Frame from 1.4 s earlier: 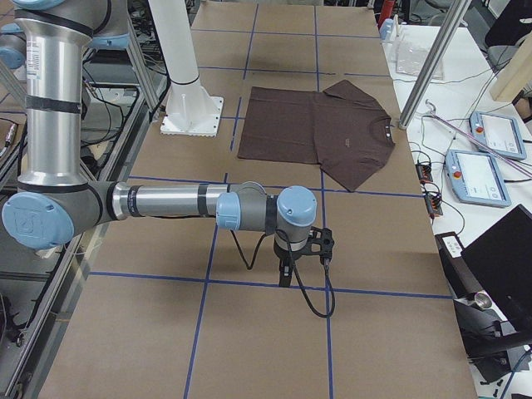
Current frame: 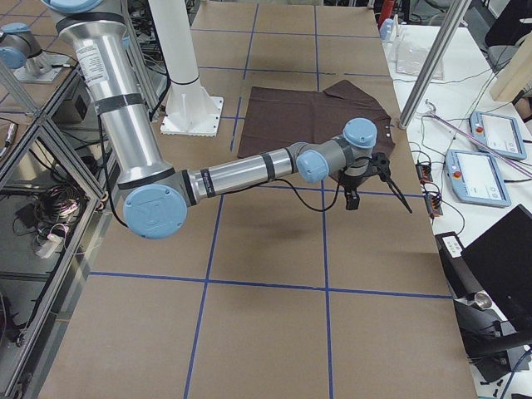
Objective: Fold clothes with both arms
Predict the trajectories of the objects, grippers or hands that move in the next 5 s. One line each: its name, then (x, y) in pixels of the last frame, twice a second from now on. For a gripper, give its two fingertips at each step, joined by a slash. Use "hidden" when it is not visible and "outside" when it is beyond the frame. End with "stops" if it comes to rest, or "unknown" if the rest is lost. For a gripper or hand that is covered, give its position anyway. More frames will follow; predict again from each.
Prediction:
robot's right gripper: (343, 185)/(349, 208) (354, 180)/(358, 200) (352, 173)/(356, 192) (349, 177)/(352, 194) (349, 181)/(351, 191) (350, 185)/(350, 185) (349, 182)/(351, 189) (348, 178)/(351, 195) (348, 180)/(350, 196) (348, 186)/(349, 191) (353, 178)/(353, 179)

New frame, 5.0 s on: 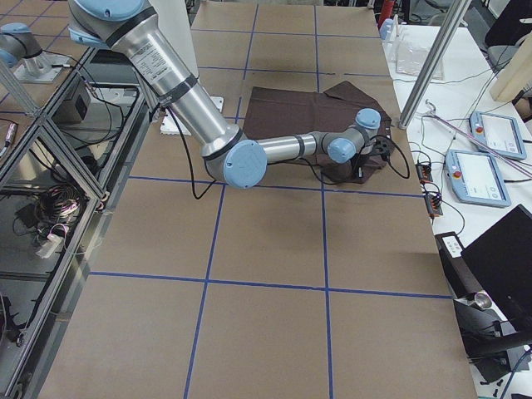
robot's left gripper: outside outside outside outside (342, 17)/(339, 24) (341, 53)/(341, 61) (342, 73)/(343, 82) (345, 76)/(347, 85) stops
robot's right gripper: (353, 177)/(354, 178) (360, 146)/(360, 146) (352, 135)/(352, 136) (350, 130)/(353, 138) (344, 126)/(347, 141) (337, 129)/(337, 145) (337, 131)/(337, 148) stops

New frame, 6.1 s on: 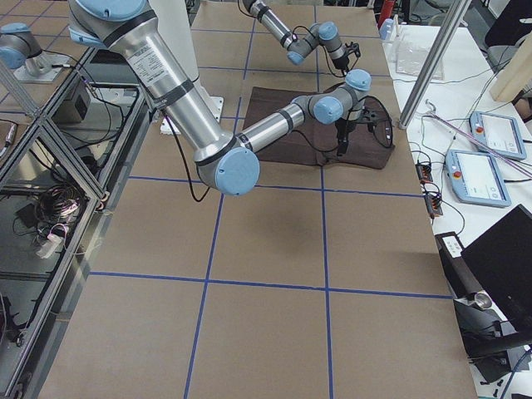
robot's left gripper: (351, 85)/(351, 85) (353, 95)/(353, 95) (345, 108)/(345, 108) (344, 110)/(344, 110) (340, 107)/(343, 112) (325, 92)/(325, 101) (314, 74)/(311, 82) (314, 69)/(312, 77) (316, 67)/(314, 75) stops
robot's right gripper: (338, 139)/(339, 155) (339, 139)/(340, 155) (339, 139)/(340, 156) (340, 140)/(340, 156) (338, 141)/(338, 158) (313, 142)/(311, 159) (273, 143)/(268, 159) (251, 148)/(245, 163) (246, 147)/(240, 162) (243, 148)/(238, 161) (241, 154)/(240, 156)

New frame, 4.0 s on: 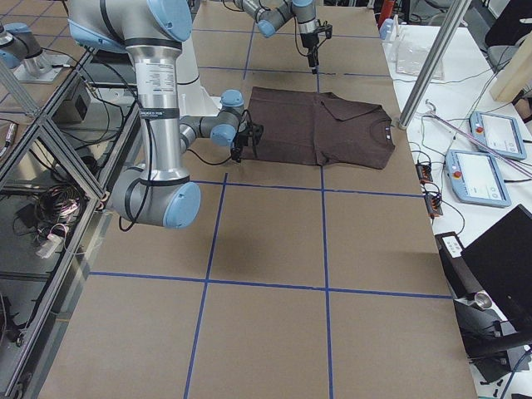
dark brown T-shirt: (316, 129) (316, 129) (316, 129) (316, 129) (316, 129) (316, 129) (316, 129) (315, 128) (314, 126) (312, 125) (307, 123)
robot's left gripper: (316, 67)/(315, 75) (317, 66)/(316, 74) (317, 66)/(316, 74) (305, 64)/(305, 72) (269, 75)/(273, 83) (254, 85)/(258, 93) (254, 86)/(257, 93) (254, 88)/(256, 91) (254, 88)/(254, 88) (246, 75)/(246, 76) (231, 68)/(231, 69)
robot's right gripper: (246, 147)/(239, 162) (243, 149)/(238, 161) (241, 154)/(240, 155) (239, 147)/(239, 148) (241, 144)/(241, 145) (242, 144)/(242, 144) (243, 144)/(243, 144) (244, 144)/(244, 144) (244, 144)/(244, 144) (238, 136)/(238, 136) (224, 126)/(224, 127)

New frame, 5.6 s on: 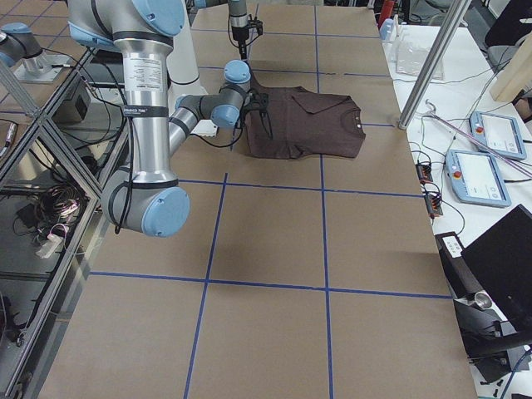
dark brown T-shirt: (301, 121) (310, 122) (318, 123) (322, 121) (324, 122) stops
robot's left gripper: (245, 66)/(245, 67) (285, 61)/(285, 62) (307, 67)/(307, 68) (328, 74)/(329, 75) (340, 76)/(340, 76) (344, 77)/(344, 77) (346, 78)/(346, 78) (345, 76)/(347, 80) (343, 71)/(348, 80) stops
robot's right gripper: (242, 125)/(242, 126) (280, 132)/(280, 133) (316, 133)/(316, 133) (337, 136)/(337, 137) (350, 141)/(349, 141) (354, 146)/(354, 146) (355, 142)/(355, 142) (354, 135)/(352, 145) (329, 129)/(325, 146) (303, 139)/(299, 155) (299, 146)/(296, 161)

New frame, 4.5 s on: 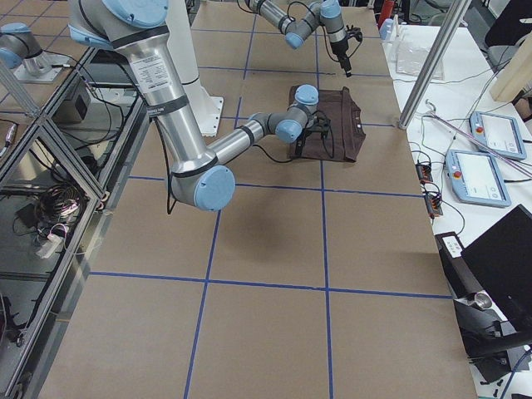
dark brown T-shirt: (326, 124) (326, 124) (326, 124) (321, 127) (301, 134) (277, 141) (254, 148) stops
robot's left gripper: (343, 69)/(348, 77) (343, 69)/(348, 77) (343, 69)/(348, 77) (343, 69)/(348, 77) (342, 68)/(347, 76) (338, 67)/(342, 75) (313, 76)/(318, 84) (267, 98)/(273, 106) (261, 104)/(266, 111) (264, 105)/(269, 111) (268, 107)/(269, 108)
robot's right gripper: (303, 138)/(300, 155) (299, 145)/(295, 160) (298, 151)/(296, 160) (293, 155)/(293, 155) (245, 158)/(244, 158) (195, 149)/(195, 150) (202, 133)/(198, 146) (236, 115)/(230, 133) (244, 111)/(238, 129) stops

